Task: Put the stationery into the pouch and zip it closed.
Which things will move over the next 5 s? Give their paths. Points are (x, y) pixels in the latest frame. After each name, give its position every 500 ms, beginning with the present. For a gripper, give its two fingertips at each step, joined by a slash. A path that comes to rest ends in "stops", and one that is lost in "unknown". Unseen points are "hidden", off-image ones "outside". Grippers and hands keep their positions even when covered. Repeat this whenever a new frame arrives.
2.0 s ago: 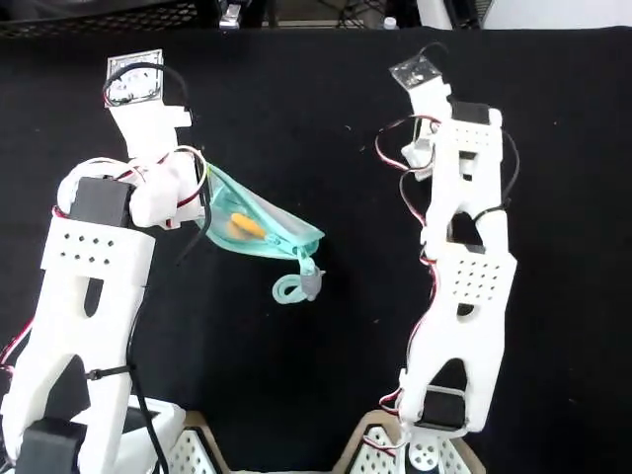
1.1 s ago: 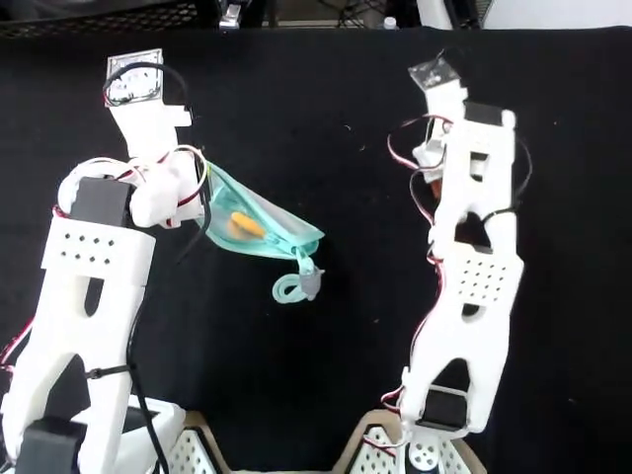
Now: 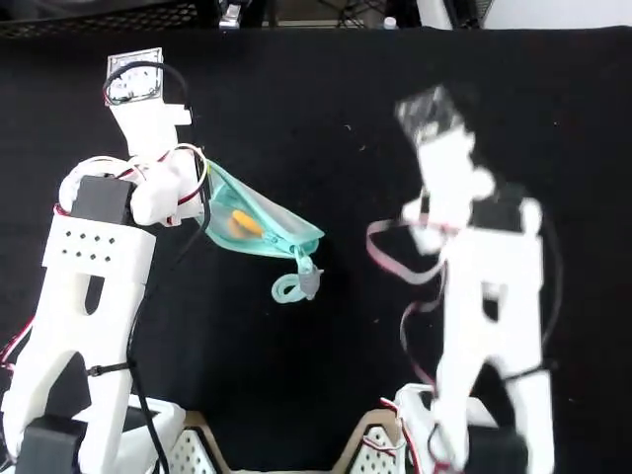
red marker: hidden hidden (426, 312) (422, 306) (372, 239) (321, 178) (259, 152) (222, 145) (220, 151) (211, 181) (222, 200)
right gripper: (437, 237)/(457, 229) (417, 297)/(436, 289) (417, 315)/(436, 307) (413, 308)/(432, 300) (356, 233)/(378, 220) (299, 168)/(324, 148) (234, 149)/(259, 124) (195, 140)/(218, 114) (193, 145)/(217, 120) (191, 170)/(218, 139) (217, 177)/(261, 130)

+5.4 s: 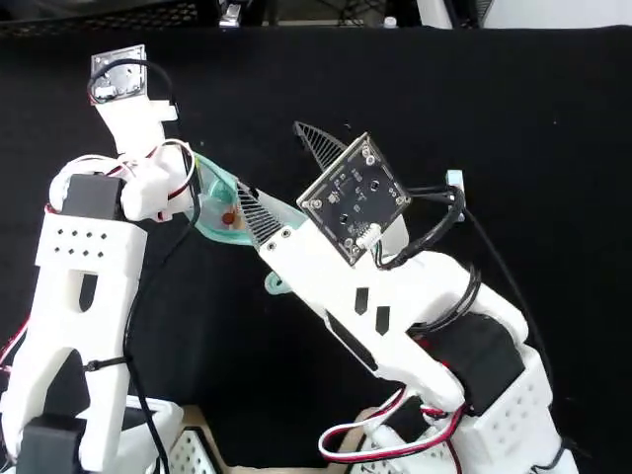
blue and white eraser: (456, 196) hidden hidden hidden hidden hidden (458, 185) (447, 225) (430, 292) (428, 290) (429, 284)
left gripper: (183, 181)/(193, 177) (183, 181)/(193, 177) (183, 181)/(193, 177) (183, 181)/(193, 177) (183, 180)/(192, 176) (182, 180)/(192, 176) (182, 179)/(192, 175) (182, 175)/(192, 171) (182, 169)/(192, 165) stops
right gripper: (237, 182)/(295, 122) (359, 136)/(420, 111) (433, 180)/(476, 174) (441, 194)/(478, 192) (445, 197)/(477, 196) (446, 192)/(474, 191) (448, 187)/(470, 186) (438, 226)/(458, 222) (420, 294)/(440, 286) (418, 291)/(438, 283) (417, 272)/(449, 269)

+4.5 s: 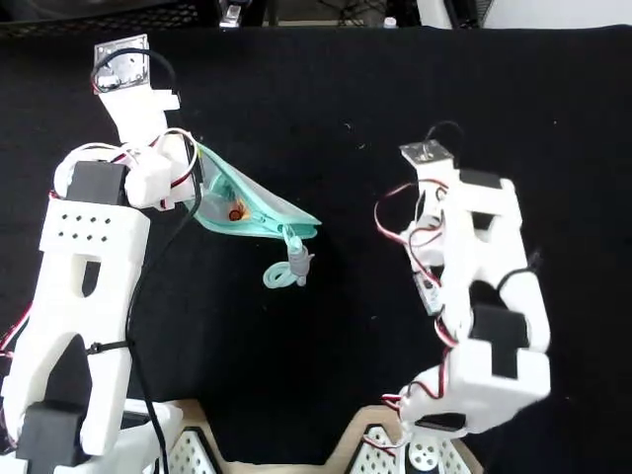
blue and white eraser: (428, 290) (429, 284) (432, 283) (412, 262) (328, 201) (233, 181) (225, 188) (224, 201) (223, 206) (225, 204) (224, 200)
orange pen: (242, 209) (242, 208) (242, 208) (242, 208) (242, 208) (242, 208) hidden (241, 200) (241, 200) (242, 198) (243, 193)
right gripper: (418, 291)/(438, 283) (417, 272)/(449, 269) (421, 279)/(443, 275) (399, 259)/(422, 248) (303, 191)/(328, 171) (206, 176)/(227, 150) (201, 185)/(218, 162) (229, 201)/(263, 165) (275, 208)/(320, 169) (299, 225)/(347, 187) (298, 236)/(345, 197)

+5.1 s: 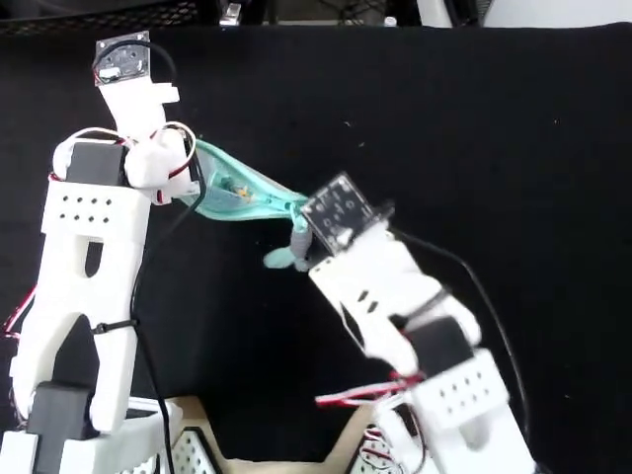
teal mesh zipper pouch: (242, 188) (242, 188) (242, 188) (242, 188) (244, 188) (252, 176) (259, 161) (272, 159) (277, 155) (284, 149) (296, 147)
red marker: hidden hidden hidden hidden hidden hidden (257, 184) (263, 186) (264, 185) (267, 181) (274, 178)
orange pen: (243, 193) (243, 193) (243, 193) (243, 195) (245, 195) hidden (268, 184) (272, 187) (274, 186) (276, 182) (282, 179)
left gripper: (181, 158)/(191, 154) (181, 158)/(191, 154) (181, 158)/(191, 154) (181, 158)/(191, 154) (183, 158)/(193, 154) (186, 142)/(196, 139) (189, 123)/(199, 120) (150, 107)/(186, 105) (131, 125)/(182, 125) (161, 134)/(208, 135) (202, 121)/(245, 125)
right gripper: (297, 237)/(344, 198) (296, 259)/(337, 224) (290, 241)/(336, 209) (283, 244)/(308, 226) (326, 231)/(347, 218) (328, 188)/(348, 173) (334, 149)/(355, 134) (334, 131)/(356, 116) (335, 122)/(358, 108) (346, 116)/(369, 103) (360, 112)/(384, 99)

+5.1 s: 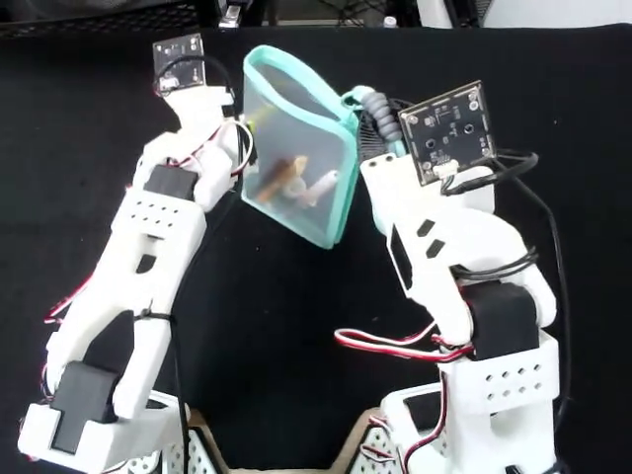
teal mesh zipper pouch: (298, 147) (307, 149) (306, 148) (306, 148) (307, 149) (308, 150) (309, 151) (318, 154) (322, 155) (320, 154) (324, 151)
red marker: (275, 177) (283, 170) (283, 172) (283, 172) (283, 172) (283, 171) (283, 170) (298, 179) hidden hidden hidden
orange pen: (283, 179) (288, 174) (289, 176) (289, 176) (289, 175) (289, 174) (288, 173) (304, 185) hidden hidden hidden
left gripper: (210, 118)/(253, 123) (233, 107)/(276, 113) (257, 178)/(289, 183) (323, 210)/(343, 213) (334, 199)/(363, 206) (303, 153)/(333, 157) (272, 107)/(303, 107) (252, 117)/(288, 117) (282, 155)/(317, 161) (341, 187)/(368, 200) (333, 178)/(360, 189)
right gripper: (362, 112)/(387, 99) (366, 110)/(391, 97) (366, 110)/(391, 97) (366, 110)/(391, 97) (366, 110)/(391, 97) (366, 110)/(391, 97) (366, 110)/(391, 97) (370, 110)/(396, 97) stops

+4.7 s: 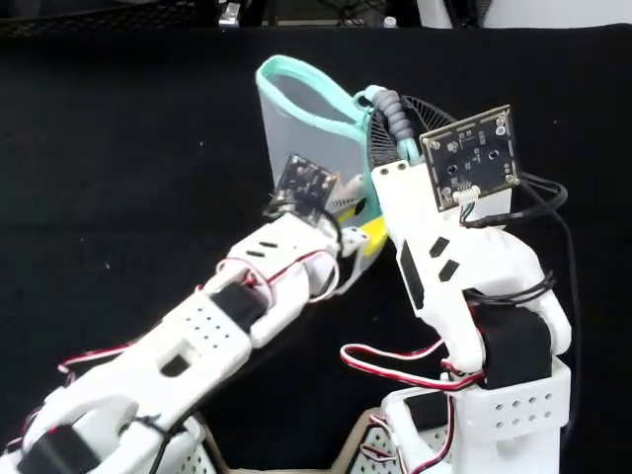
teal mesh zipper pouch: (319, 154) (327, 149) (330, 148) (316, 160) (306, 168) (305, 168) (308, 162) (299, 157) (294, 158) (275, 179) (263, 199)
left gripper: (364, 199)/(389, 215) (313, 163)/(341, 171) (268, 139)/(301, 141) (251, 163)/(289, 165) (258, 192)/(303, 201) (295, 208)/(341, 229) (299, 185)/(345, 202) (263, 166)/(311, 173) (258, 156)/(290, 158) (248, 189)/(263, 192) (235, 207)/(247, 212)
right gripper: (373, 111)/(400, 97) (372, 112)/(398, 98) (363, 114)/(389, 99) (323, 116)/(346, 101) (299, 118)/(321, 103) (298, 118)/(320, 104) (314, 114)/(336, 99) (322, 124)/(343, 108) (321, 132)/(342, 115) (315, 153)/(334, 136) (308, 136)/(327, 119)

